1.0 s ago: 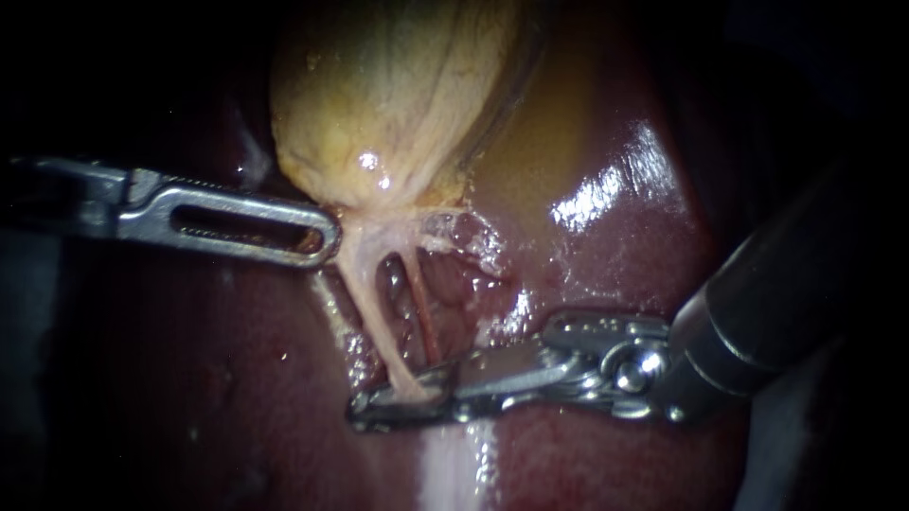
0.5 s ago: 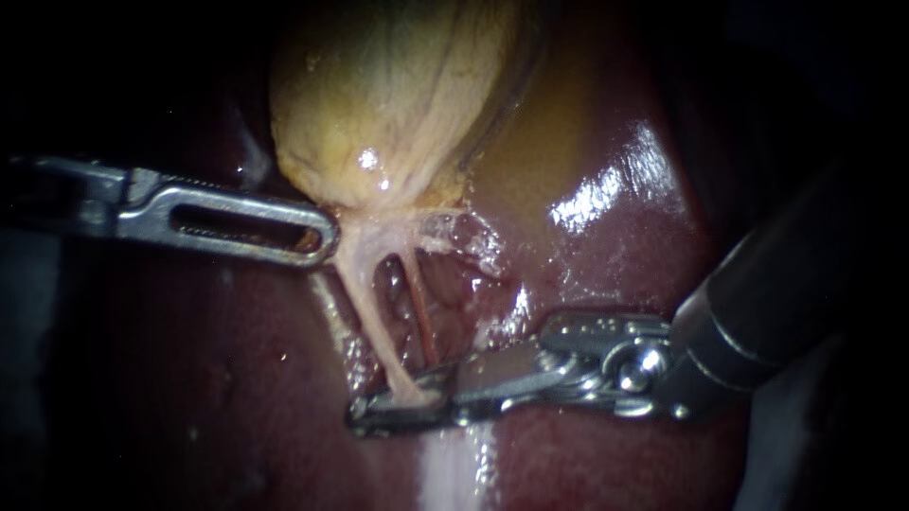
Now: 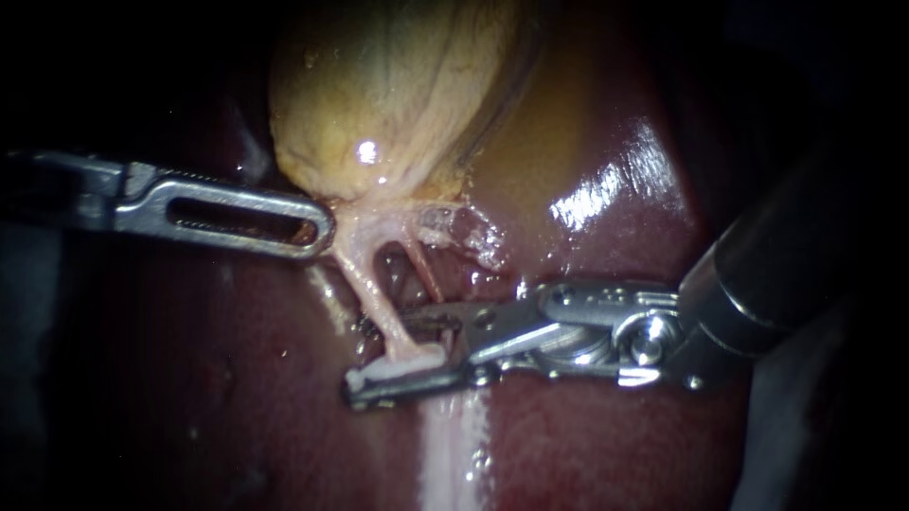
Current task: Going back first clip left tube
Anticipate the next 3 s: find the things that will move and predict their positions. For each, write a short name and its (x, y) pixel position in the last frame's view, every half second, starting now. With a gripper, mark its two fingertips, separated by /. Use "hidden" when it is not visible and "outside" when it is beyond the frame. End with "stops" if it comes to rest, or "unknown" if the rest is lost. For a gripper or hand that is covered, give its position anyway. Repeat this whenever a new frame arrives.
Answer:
left gripper: (332, 233)/(330, 223) (332, 233)/(329, 223) (331, 234)/(328, 224) (332, 234)/(329, 224) (332, 234)/(330, 224) (338, 237)/(335, 227) (384, 246)/(381, 234)
right gripper: (361, 326)/(345, 397) (368, 342)/(358, 420) (385, 340)/(379, 424) (432, 306)/(424, 392) (479, 273)/(469, 359) (538, 240)/(541, 329) (541, 240)/(545, 332)

